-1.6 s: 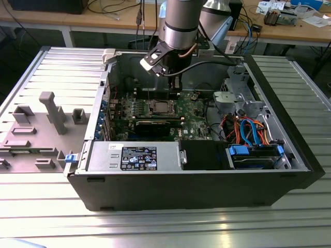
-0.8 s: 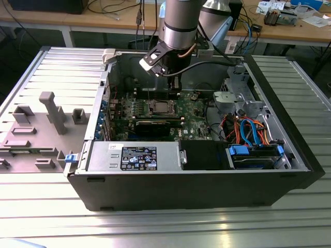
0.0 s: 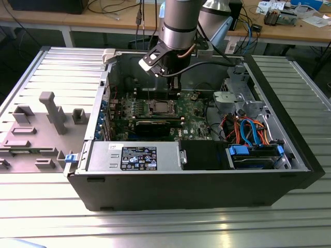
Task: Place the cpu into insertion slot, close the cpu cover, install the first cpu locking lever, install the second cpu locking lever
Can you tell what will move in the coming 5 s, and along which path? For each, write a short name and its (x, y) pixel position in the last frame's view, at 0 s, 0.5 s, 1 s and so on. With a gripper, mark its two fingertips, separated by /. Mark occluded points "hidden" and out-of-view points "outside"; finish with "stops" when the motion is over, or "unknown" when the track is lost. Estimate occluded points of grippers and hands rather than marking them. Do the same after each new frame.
gripper: (170, 98)/(170, 98) (170, 98)/(170, 98) (170, 99)/(170, 98) (170, 99)/(170, 99) (169, 99)/(169, 99) (166, 100)/(166, 99) (164, 100)/(164, 100) (164, 100)/(164, 100) (164, 100)/(164, 100) (163, 101)/(163, 101) (161, 102)/(161, 102)

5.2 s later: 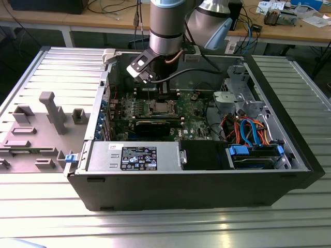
gripper: (160, 102)/(160, 102) (159, 103)/(159, 103) (159, 103)/(159, 103) (159, 103)/(159, 103) (159, 103)/(159, 103) (159, 103)/(159, 103) (157, 104)/(157, 104) (156, 105)/(156, 105) stops

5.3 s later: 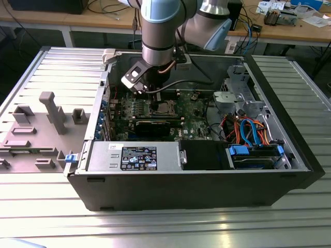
gripper: (154, 108)/(154, 108) (154, 109)/(154, 108) (154, 106)/(154, 106) (158, 106)/(158, 106) (161, 106)/(161, 106) (162, 106)/(162, 106) (162, 106)/(162, 106) (162, 106)/(162, 106) (162, 101)/(162, 101) stops

